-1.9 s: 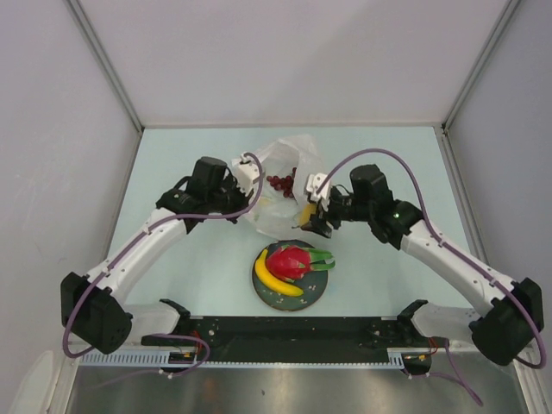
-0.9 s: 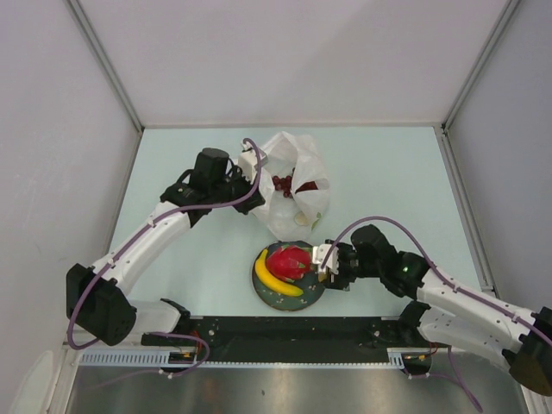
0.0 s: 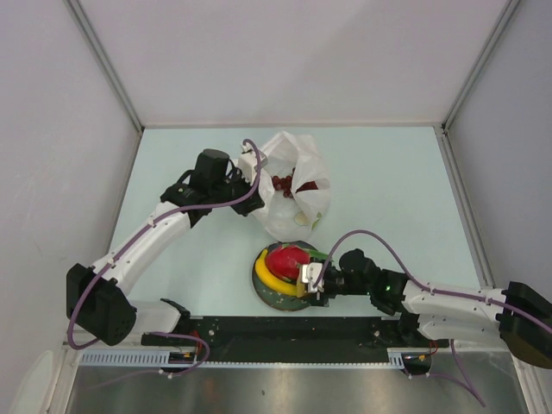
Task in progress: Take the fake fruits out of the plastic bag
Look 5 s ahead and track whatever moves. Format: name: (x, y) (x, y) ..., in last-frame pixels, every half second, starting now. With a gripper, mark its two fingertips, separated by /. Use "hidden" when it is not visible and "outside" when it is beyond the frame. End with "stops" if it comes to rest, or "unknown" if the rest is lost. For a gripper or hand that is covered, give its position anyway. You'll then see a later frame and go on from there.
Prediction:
white plastic bag: (290, 186) (290, 186) (290, 186) (290, 186) (290, 183) (292, 180) (299, 178) stops
large bunch of red grapes: (292, 185) (292, 185) (292, 185) (292, 185) (292, 186) (292, 187) (300, 188) (301, 189) stops
robot's left gripper: (264, 204)/(264, 204) (264, 205)/(264, 205) (264, 207)/(264, 207) (262, 208)/(262, 208) (262, 192)/(262, 192) (263, 183)/(263, 183) (261, 194)/(261, 194) (266, 196)/(266, 196) (266, 195)/(266, 195) (274, 193)/(274, 193) (277, 194)/(277, 194)
robot's right gripper: (300, 295)/(300, 272) (299, 294)/(301, 271) (300, 299)/(302, 266) (294, 262)/(304, 229) (286, 190)/(300, 174) (282, 164)/(288, 160) (341, 160)/(357, 155) (305, 171)/(311, 165) (329, 204)/(331, 201) (329, 216)/(332, 212) (324, 208)/(325, 206)

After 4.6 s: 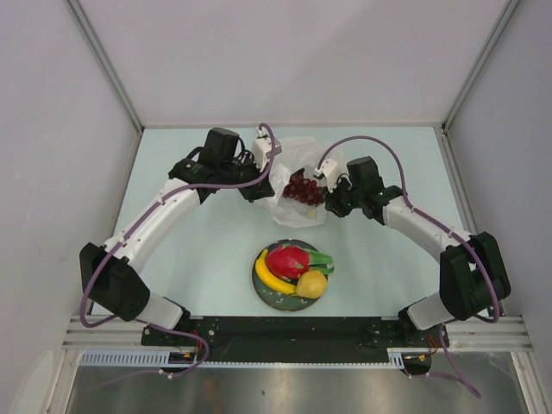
white plastic bag: (299, 180) (301, 181) (304, 181) (302, 180) (301, 180) (301, 179) (299, 181) (294, 182) (291, 179) stops
large bunch of red grapes: (304, 190) (304, 190) (304, 191) (305, 191) (305, 189) (305, 188) (304, 187) (310, 179) (310, 180) (297, 222) (289, 238)
robot's left gripper: (275, 193)/(275, 193) (278, 193)/(278, 193) (280, 193)/(280, 193) (280, 194)/(280, 194) (280, 193)/(280, 193) (280, 194)/(280, 194) (278, 191)/(278, 191) (281, 184)/(281, 184) (281, 178)/(281, 178) stops
robot's right gripper: (326, 207)/(328, 204) (329, 213)/(330, 211) (325, 224)/(326, 223) (317, 203)/(321, 201) (313, 210)/(318, 207) (315, 202)/(316, 202) (315, 188)/(315, 188) (316, 167)/(316, 167) (313, 163)/(313, 163) (306, 207)/(306, 207) (291, 232)/(291, 232)

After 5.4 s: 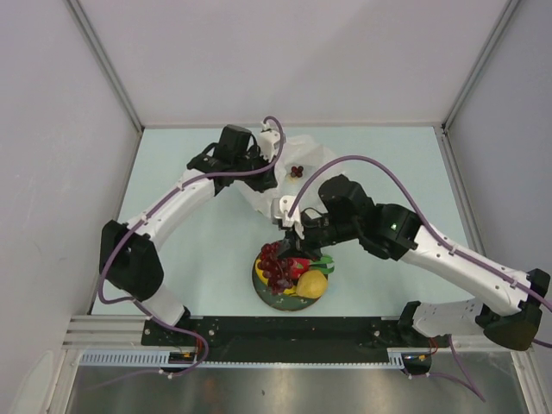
large bunch of red grapes: (275, 267) (267, 272) (269, 268) (279, 269) (286, 275) (288, 277) (289, 281) stops
robot's left gripper: (276, 184)/(276, 184) (275, 188)/(275, 188) (275, 190)/(275, 190) (276, 192)/(276, 192) (279, 195)/(279, 195) (281, 198)/(281, 198) (282, 201)/(282, 201) (285, 202)/(285, 202) (284, 198)/(284, 198) (283, 195)/(283, 195) (290, 201)/(290, 201)
robot's right gripper: (277, 254)/(277, 254) (270, 254)/(270, 254) (275, 257)/(275, 257) (285, 254)/(285, 254) (296, 261)/(296, 261) (305, 260)/(305, 260) (307, 266)/(311, 253) (311, 260)/(320, 242) (309, 223)/(322, 207) (305, 187)/(316, 182) (298, 178)/(310, 173)

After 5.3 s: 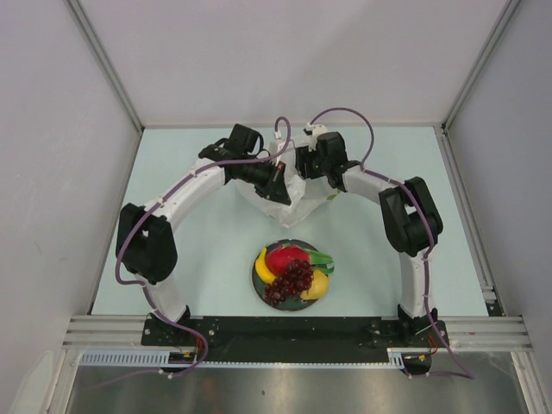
small cluster of red grapes: hidden hidden hidden (298, 176) (300, 211) (301, 233) (323, 243) (327, 260) stops
robot's left gripper: (290, 203)/(290, 203) (290, 204)/(290, 204) (287, 205)/(287, 205) (287, 191)/(287, 191) (284, 188)/(284, 188) (282, 186)/(282, 186) (275, 189)/(275, 189) (273, 188)/(273, 188) (271, 189)/(271, 189) (270, 189)/(270, 189) (273, 183)/(273, 183)
robot's right gripper: (295, 171)/(309, 167) (294, 169)/(300, 167) (299, 171)/(300, 171) (296, 170)/(297, 170) (300, 205)/(300, 204) (307, 215)/(307, 214) (321, 234)/(322, 234) (325, 255)/(326, 254) (322, 256)/(322, 256) (321, 266)/(324, 254) (328, 230)/(339, 215)

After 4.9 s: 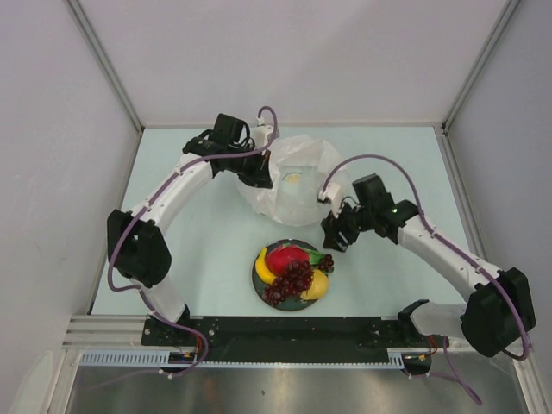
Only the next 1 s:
robot's left gripper: (272, 186)/(272, 186) (264, 156)/(279, 166) (207, 134)/(237, 141)
robot's right gripper: (324, 246)/(331, 232) (350, 196)/(377, 187) (369, 184)/(398, 183)

